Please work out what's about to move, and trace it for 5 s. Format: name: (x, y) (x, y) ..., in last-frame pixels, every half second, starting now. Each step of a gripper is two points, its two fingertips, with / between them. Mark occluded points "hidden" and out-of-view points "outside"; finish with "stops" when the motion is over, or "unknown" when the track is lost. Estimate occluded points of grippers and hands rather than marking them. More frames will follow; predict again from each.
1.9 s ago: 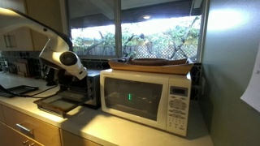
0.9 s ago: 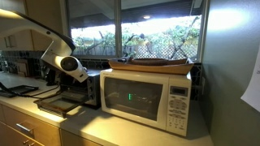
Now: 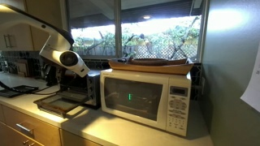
pink bowl: (69, 73) (68, 73) hidden hidden hidden hidden hidden hidden hidden hidden (72, 82)
gripper: (79, 69)/(79, 66) (77, 66)/(77, 64) (62, 63)/(62, 62) (52, 69)/(52, 67) (52, 71)/(52, 70) (55, 77)/(56, 76) (63, 78)/(64, 77) (68, 79)/(68, 78) (72, 81)/(71, 80) (74, 84)/(73, 80) (73, 87)/(73, 77)

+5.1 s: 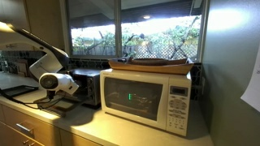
gripper: (73, 87)/(73, 76) (72, 86)/(71, 75) (73, 87)/(69, 77) (74, 86)/(67, 78) (75, 88)/(66, 81) (76, 88)/(67, 83) (76, 87)/(67, 84) (77, 85)/(68, 82) (80, 86)/(71, 84) (79, 86)/(70, 84) (75, 88)/(67, 84)

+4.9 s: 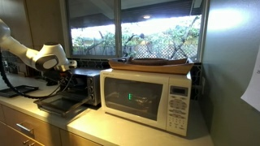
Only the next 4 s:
gripper: (75, 87)/(67, 84) (73, 90)/(66, 86) (74, 89)/(67, 85) (71, 93)/(64, 89) (66, 93)/(59, 87) (63, 83)/(57, 75) (66, 69)/(60, 60) (65, 63)/(58, 54) unknown

